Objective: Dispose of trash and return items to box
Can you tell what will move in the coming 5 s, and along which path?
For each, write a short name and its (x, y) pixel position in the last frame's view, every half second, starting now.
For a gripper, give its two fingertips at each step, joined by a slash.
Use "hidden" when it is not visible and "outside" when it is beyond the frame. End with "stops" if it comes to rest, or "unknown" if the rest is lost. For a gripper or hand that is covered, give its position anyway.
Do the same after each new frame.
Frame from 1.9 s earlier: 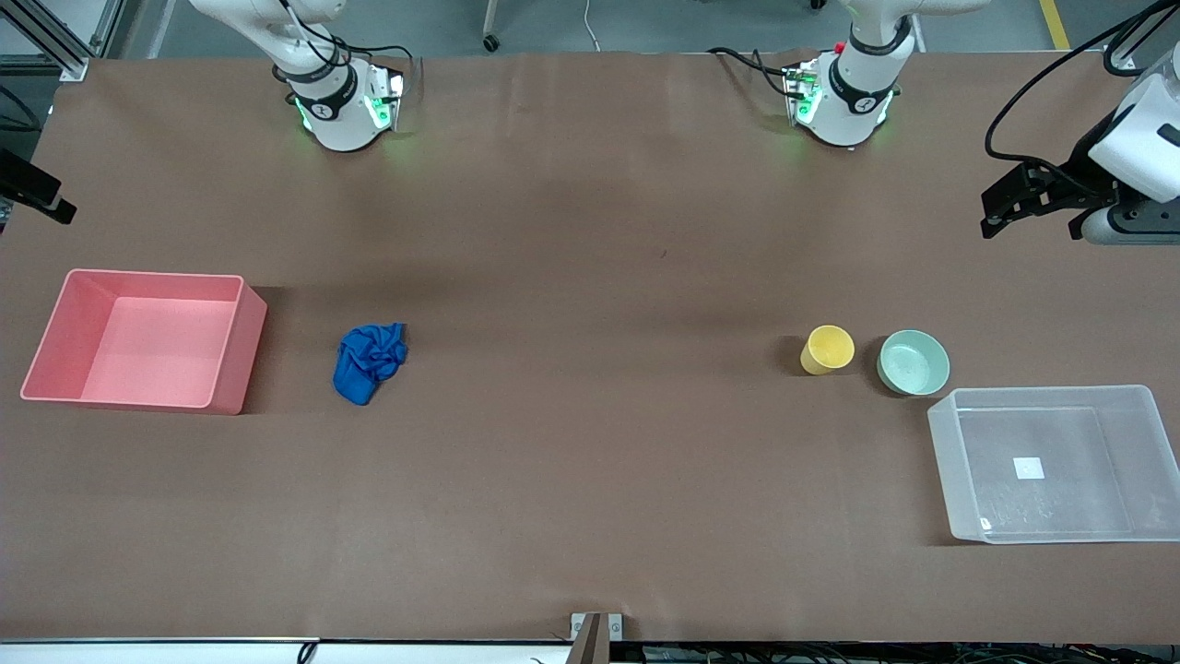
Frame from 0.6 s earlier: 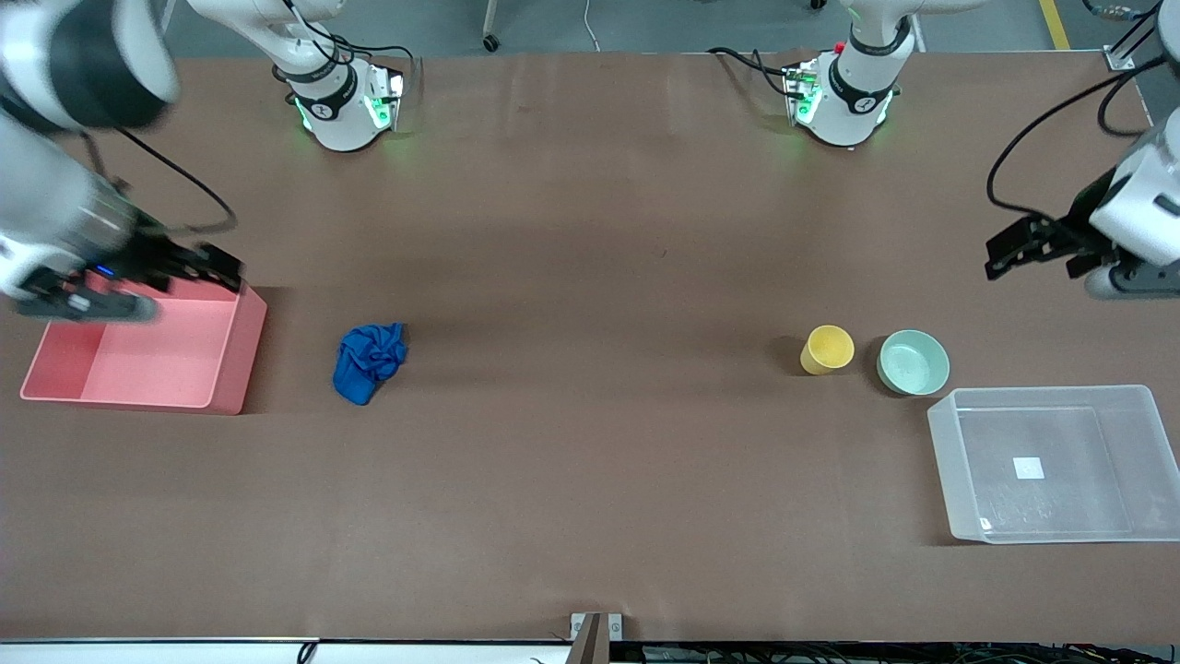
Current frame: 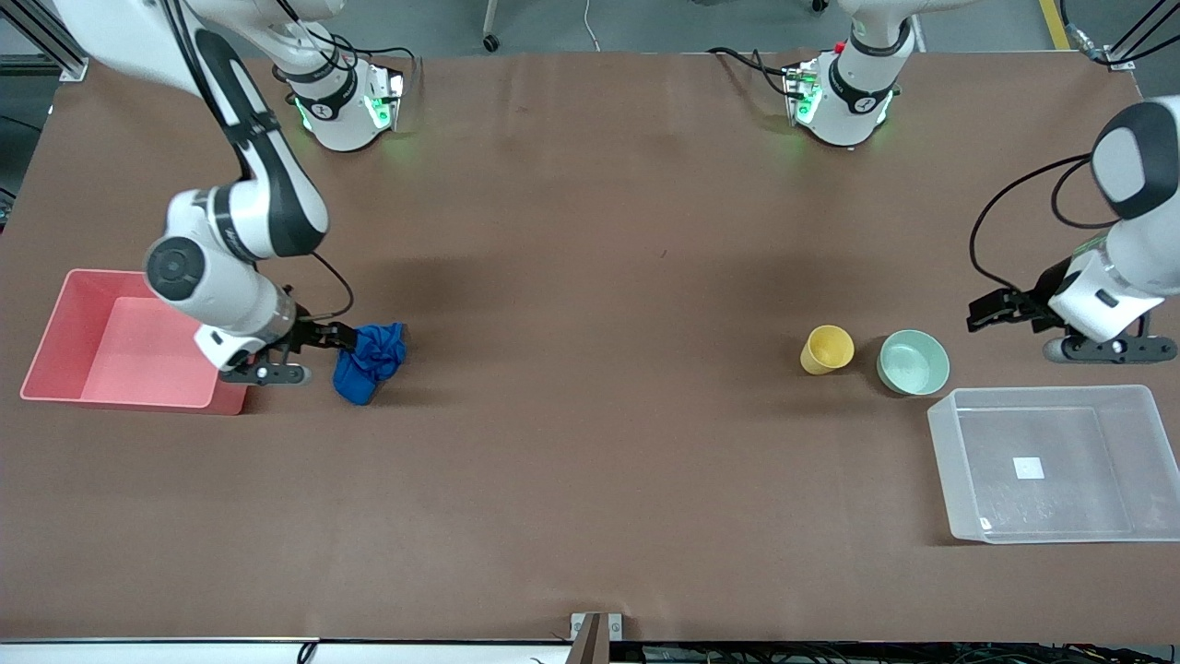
crumpled blue cloth: (369, 361) (369, 361) (369, 361) (277, 338) (155, 326) (156, 328) (186, 332) stops
mint green bowl: (913, 363) (913, 363) (913, 363) (913, 363) (906, 366) (931, 374) (968, 394) (1002, 437) (1023, 457) (1016, 458) (1002, 461)
robot's left gripper: (972, 327)/(1030, 328) (936, 350)/(988, 350) (918, 363)/(964, 361) (911, 367)/(947, 365) (924, 369)/(927, 369) (942, 365)/(944, 365) (1008, 404)/(1010, 404) (1042, 456)/(1044, 456) (1054, 459)/(1056, 459) (1043, 460)/(1048, 460) (1033, 467)/(1066, 468)
robot's right gripper: (300, 348)/(350, 347) (342, 354)/(383, 354) (365, 356)/(375, 356) (286, 328)/(293, 329) (110, 319)/(116, 318) (159, 324)/(168, 322) (128, 349)/(175, 340) (64, 323)/(126, 316) (32, 246)/(104, 253) outside/(29, 220) outside/(43, 224)

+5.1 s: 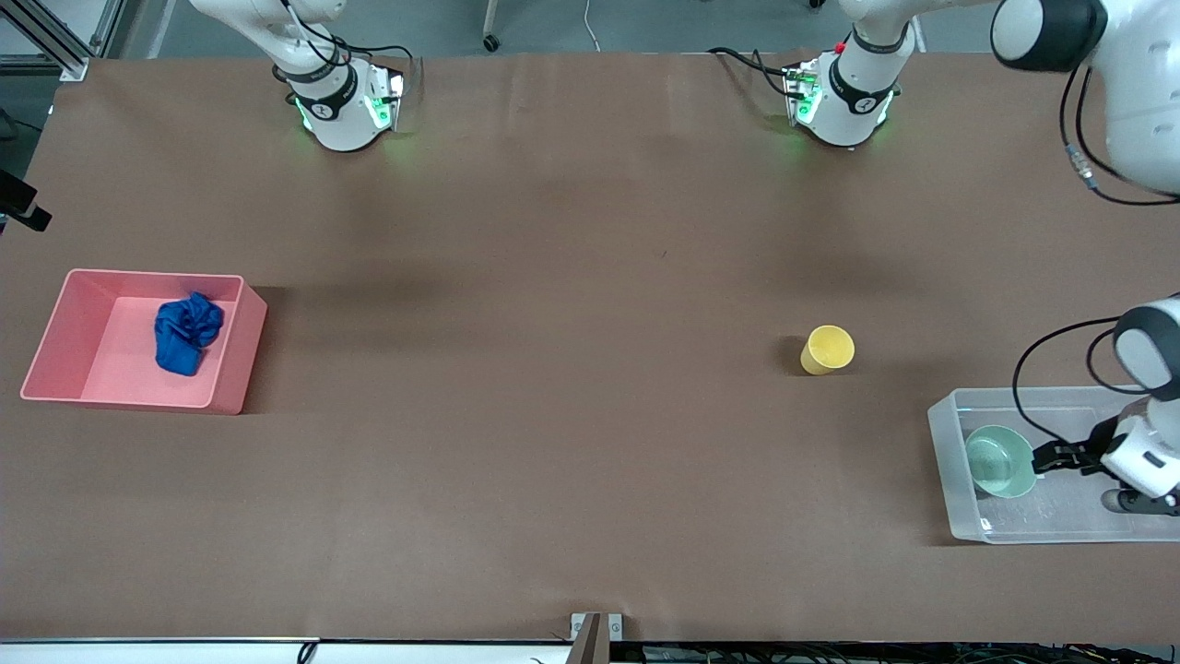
yellow cup: (826, 349) (826, 349) (826, 349) (826, 349) (828, 352) (835, 362) (904, 393) (997, 431) (1023, 441) (1014, 447) (1007, 450)
robot's left gripper: (1037, 468)/(1078, 469) (964, 402)/(1026, 410) (853, 359)/(905, 367) (830, 349)/(872, 356) (830, 354)/(848, 358) (844, 365)/(846, 366) (921, 390)/(923, 390) (1021, 440)/(1023, 441) (1040, 448)/(1042, 448) (1028, 452)/(1031, 453) (1023, 455)/(1055, 459)

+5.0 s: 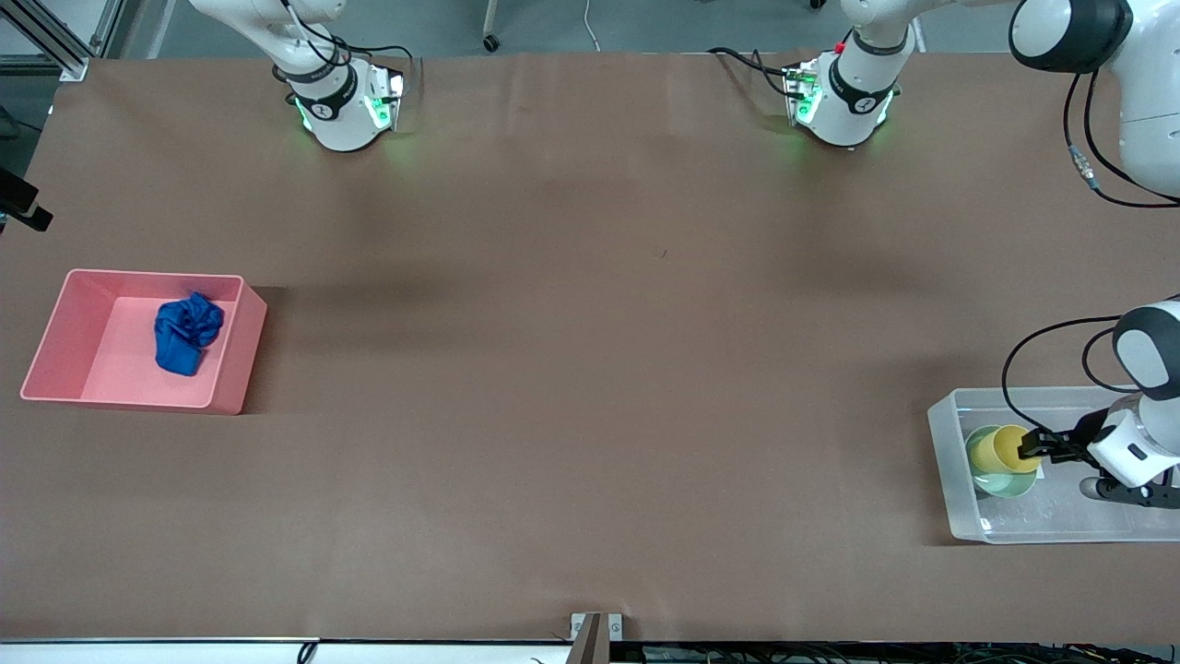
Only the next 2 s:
robot's left gripper: (1022, 455)/(1053, 458) (1050, 446)/(1114, 457) (1054, 385)/(1130, 397) (1040, 286)/(1130, 301) (1062, 214)/(1153, 222)

